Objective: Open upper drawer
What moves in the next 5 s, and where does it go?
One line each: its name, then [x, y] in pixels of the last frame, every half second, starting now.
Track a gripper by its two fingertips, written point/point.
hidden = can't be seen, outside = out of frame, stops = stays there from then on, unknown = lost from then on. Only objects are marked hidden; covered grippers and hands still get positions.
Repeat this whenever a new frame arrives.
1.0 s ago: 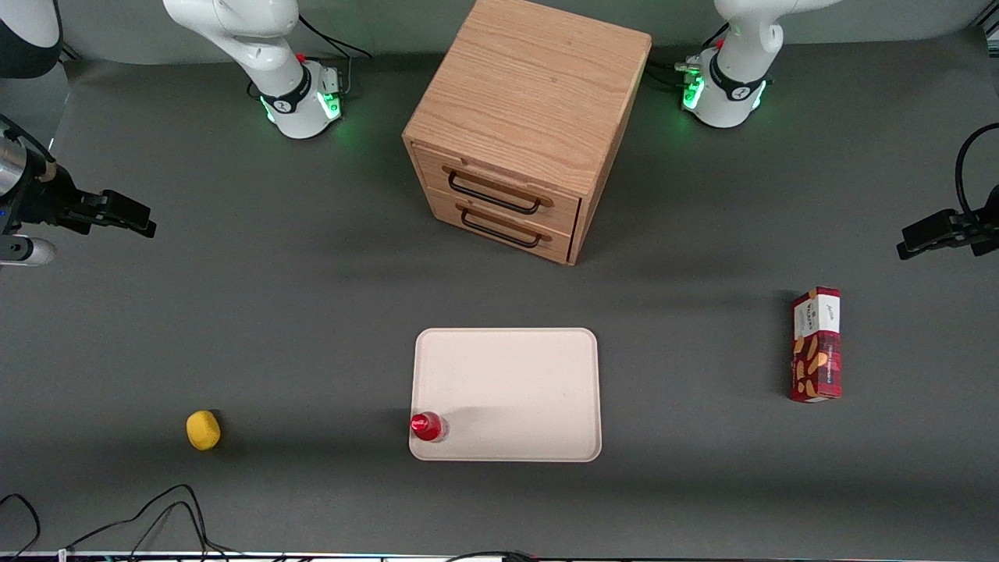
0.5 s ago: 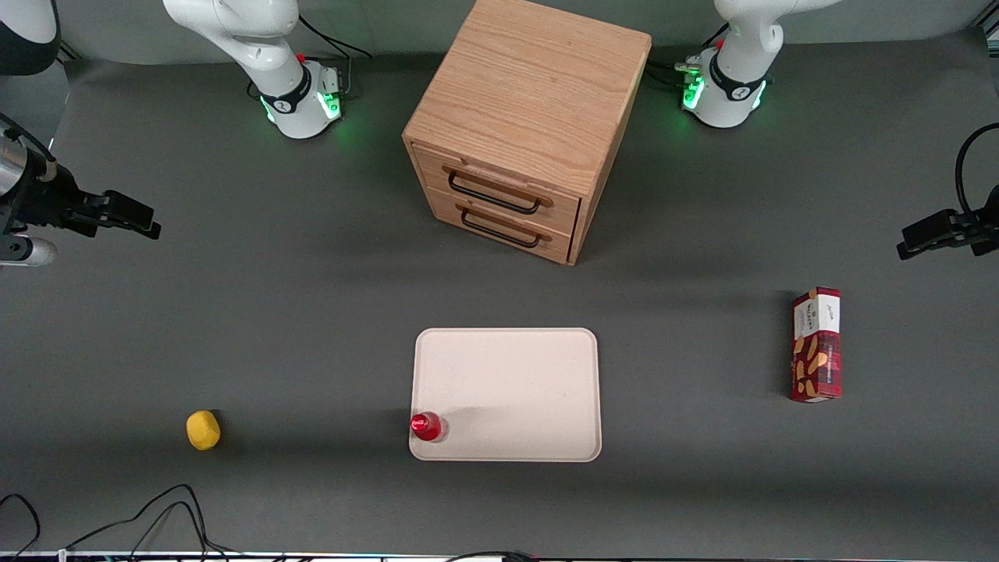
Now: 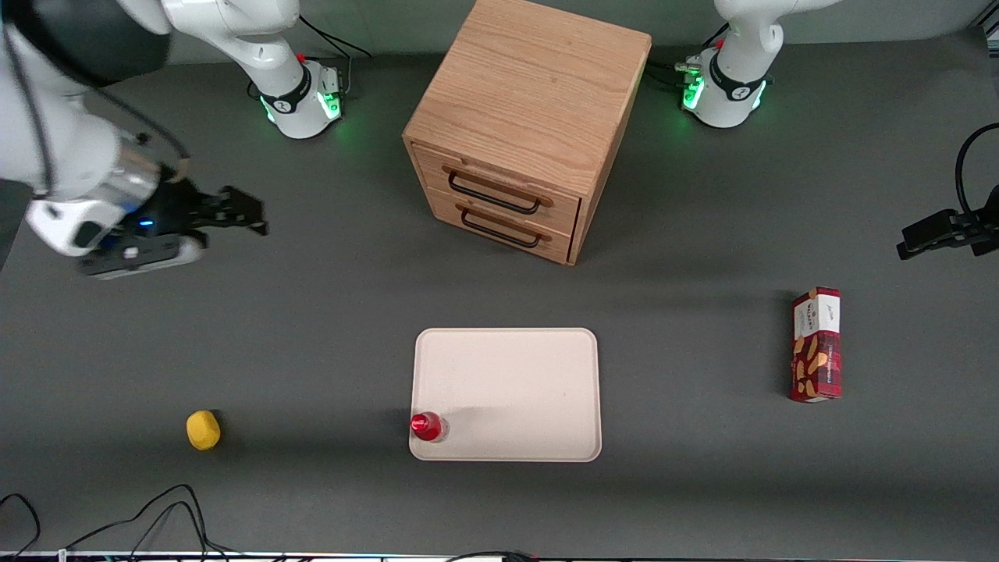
wooden upper drawer with black handle: [518, 133] [518, 133] [518, 133] [518, 133] [518, 133] [518, 133] [518, 133] [516, 137] [508, 156] [497, 184] [488, 205]
gripper: [208, 242]/[263, 230] [348, 223]/[396, 188] [401, 235]/[429, 186] [441, 224]/[463, 174] [460, 231]/[479, 183] [472, 243]/[490, 197] [475, 246]/[493, 200] [473, 251]/[491, 207] [459, 271]/[479, 227] [439, 301]/[462, 256] [424, 330]/[449, 285]

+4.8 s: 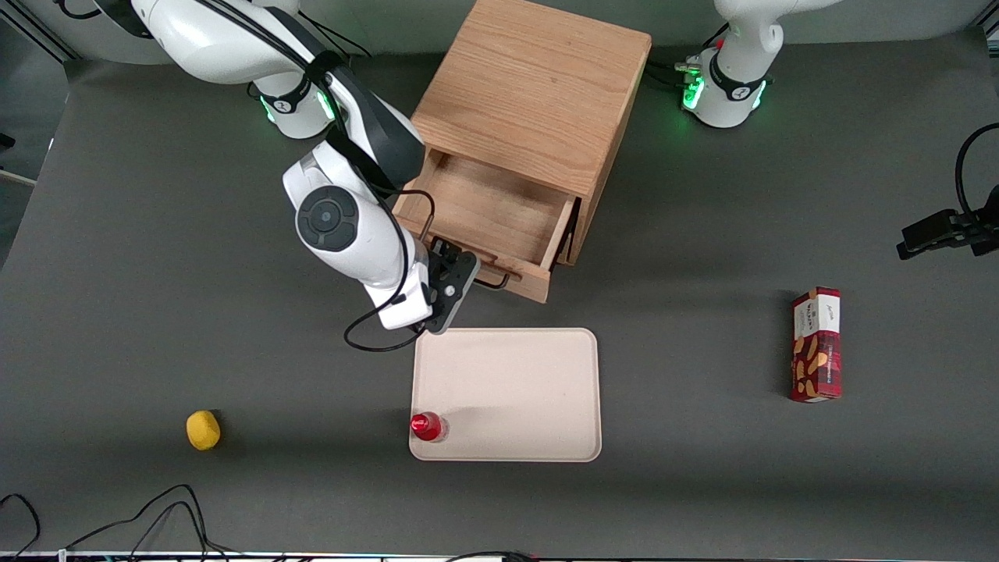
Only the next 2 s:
wooden upper drawer with black handle: [492, 197] [484, 216] [480, 225] [476, 233] [473, 242]
gripper: [432, 318]/[456, 273] [413, 342]/[439, 297] [396, 360]/[424, 315] [389, 366]/[416, 321] [367, 378]/[403, 328]

